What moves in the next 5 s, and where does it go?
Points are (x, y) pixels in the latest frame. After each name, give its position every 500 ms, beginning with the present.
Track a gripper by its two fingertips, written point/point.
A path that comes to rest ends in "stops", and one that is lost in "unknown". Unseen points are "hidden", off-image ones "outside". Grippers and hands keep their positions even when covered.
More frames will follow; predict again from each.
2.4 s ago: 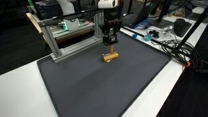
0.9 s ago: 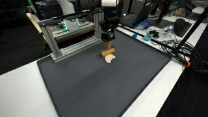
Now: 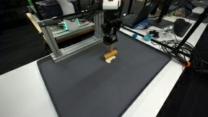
wooden dough roller: (111, 49) (111, 50) (112, 51) (113, 52) (116, 55) (115, 49) (114, 44) (113, 49) (113, 50) (112, 49) (110, 48)
gripper: (109, 40)/(114, 38) (110, 41)/(115, 39) (110, 42)/(115, 40) (110, 43)/(116, 41) (113, 46)/(119, 43) (112, 40)/(118, 38) (112, 35)/(117, 32) (111, 41)/(116, 39) stops

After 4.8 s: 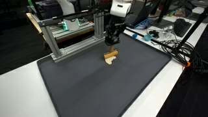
wooden dough roller: (111, 49) (108, 47) (108, 45) (107, 37) (102, 24) (99, 23) (95, 15) (93, 16) (91, 18) (89, 20) (89, 20)
gripper: (110, 41)/(116, 39) (108, 41)/(114, 39) (107, 40)/(113, 38) (106, 28)/(112, 27) (99, 10)/(106, 10) (96, 11)/(103, 11) (91, 1)/(97, 1) (90, 3)/(97, 3) (87, 6)/(93, 6) (84, 6)/(91, 6) outside

